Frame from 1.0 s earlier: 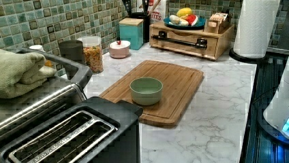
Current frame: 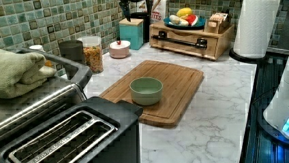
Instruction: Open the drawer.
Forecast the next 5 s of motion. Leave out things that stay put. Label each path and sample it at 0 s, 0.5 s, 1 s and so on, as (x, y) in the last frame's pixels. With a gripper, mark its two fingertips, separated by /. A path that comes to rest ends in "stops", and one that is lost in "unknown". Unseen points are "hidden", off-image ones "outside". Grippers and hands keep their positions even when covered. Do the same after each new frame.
wooden drawer with black handle: (187, 40) (187, 40) (187, 40) (187, 40) (187, 40) (187, 40) (187, 40) (187, 40) (187, 40) (186, 40) (182, 43)
black robot gripper: (129, 21)/(149, 17) (142, 26)/(157, 19) (157, 23)/(171, 17) (163, 22)/(176, 14) (165, 26)/(177, 19) (165, 33)/(177, 25) (167, 39)/(178, 31) (168, 45)/(180, 37) (170, 51)/(182, 43) (170, 57)/(181, 49) (163, 62)/(174, 53)

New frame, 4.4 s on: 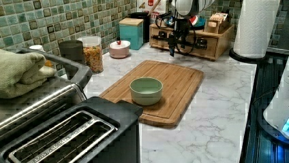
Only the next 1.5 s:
wooden drawer with black handle: (187, 40) (182, 42) (178, 45) (173, 47)
black robot gripper: (172, 56)/(183, 48) (164, 61)/(176, 52) (156, 65)/(169, 57) (148, 70)/(162, 61)

